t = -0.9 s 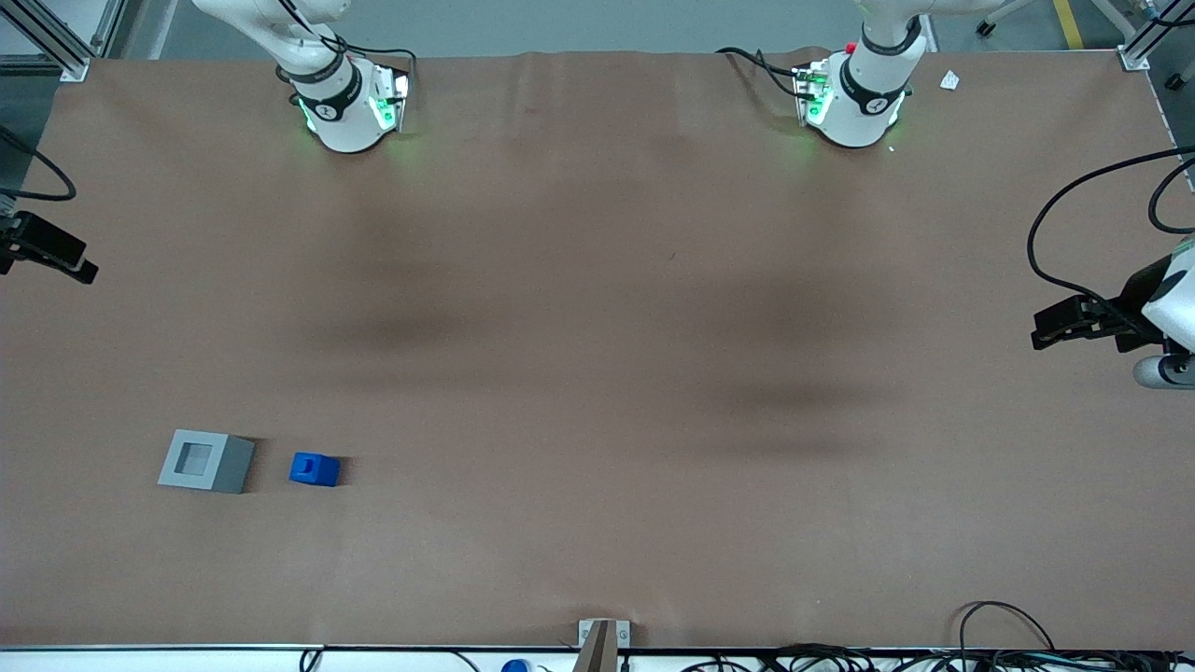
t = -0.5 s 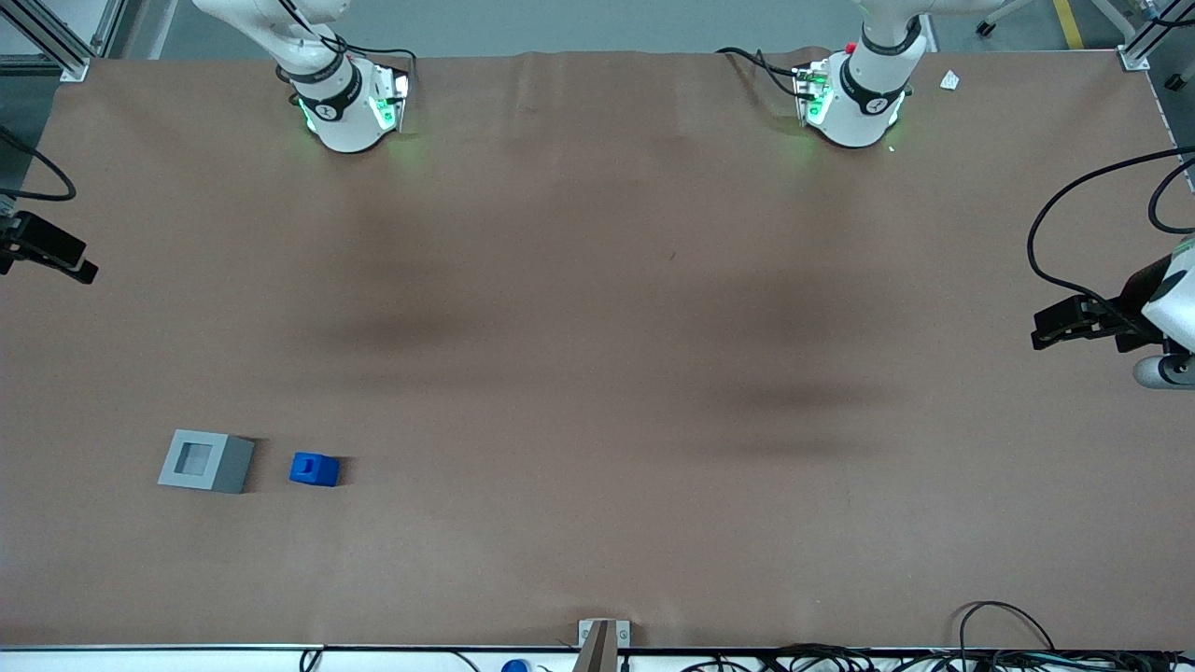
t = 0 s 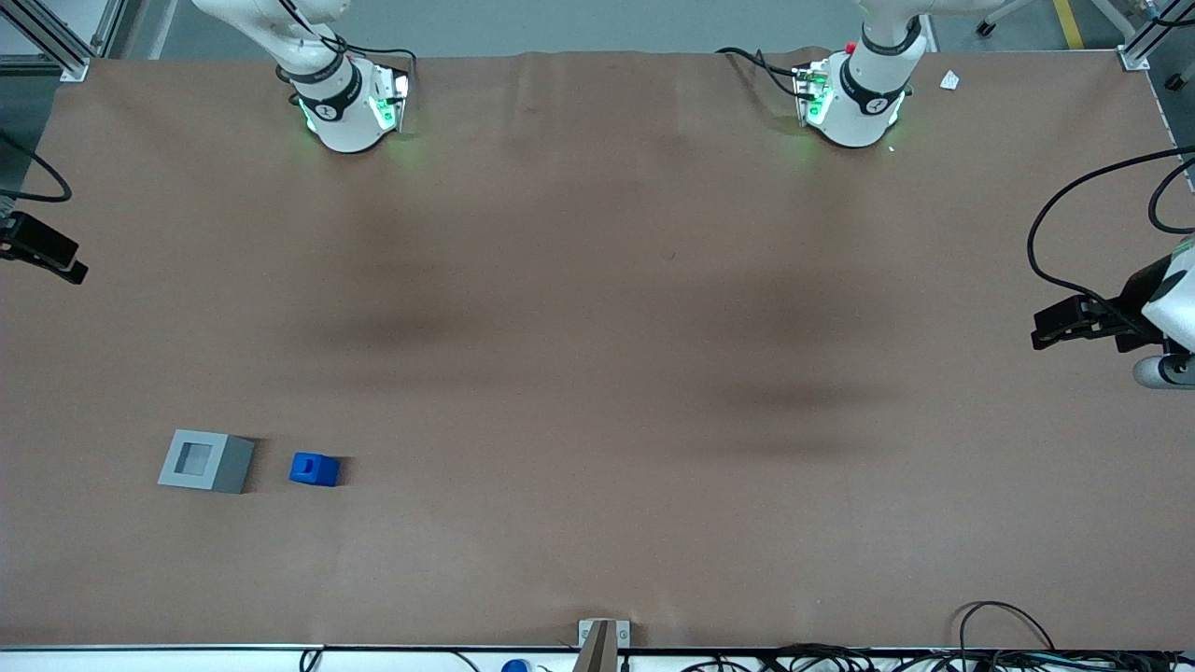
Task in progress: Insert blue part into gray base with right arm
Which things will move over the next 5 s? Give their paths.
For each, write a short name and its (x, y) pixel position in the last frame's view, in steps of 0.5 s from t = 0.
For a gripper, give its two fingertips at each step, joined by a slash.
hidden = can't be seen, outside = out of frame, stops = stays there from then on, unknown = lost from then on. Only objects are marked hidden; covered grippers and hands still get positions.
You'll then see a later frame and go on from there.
blue part: (314, 469) (314, 469) (314, 469) (314, 469) (314, 469) (314, 469) (314, 470) (314, 472) (314, 469) (248, 473) (199, 464)
gripper: (0, 267)/(81, 277) (25, 294)/(102, 303) (108, 372)/(175, 377) (169, 419)/(230, 423) (234, 462)/(289, 467) (279, 471)/(330, 477) (271, 466)/(320, 474) (282, 463)/(327, 469) (297, 454)/(323, 455) (231, 461)/(260, 463) (169, 448)/(196, 454)

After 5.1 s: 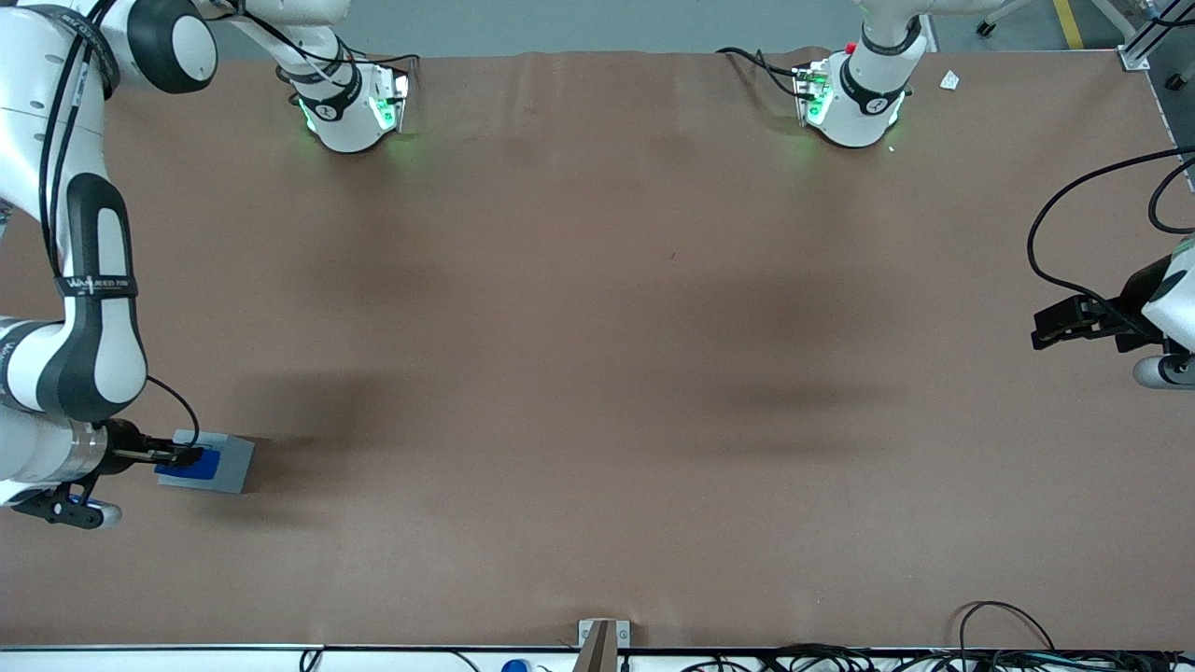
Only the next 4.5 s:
gripper: (170, 447)/(198, 453) (167, 445)/(195, 449) (161, 441)/(191, 443) (160, 438)/(190, 442) (158, 450)/(186, 454) (163, 451)/(190, 456) (162, 453)/(191, 459) (154, 455)/(203, 464) (101, 448)/(156, 456) (34, 353)/(99, 360)

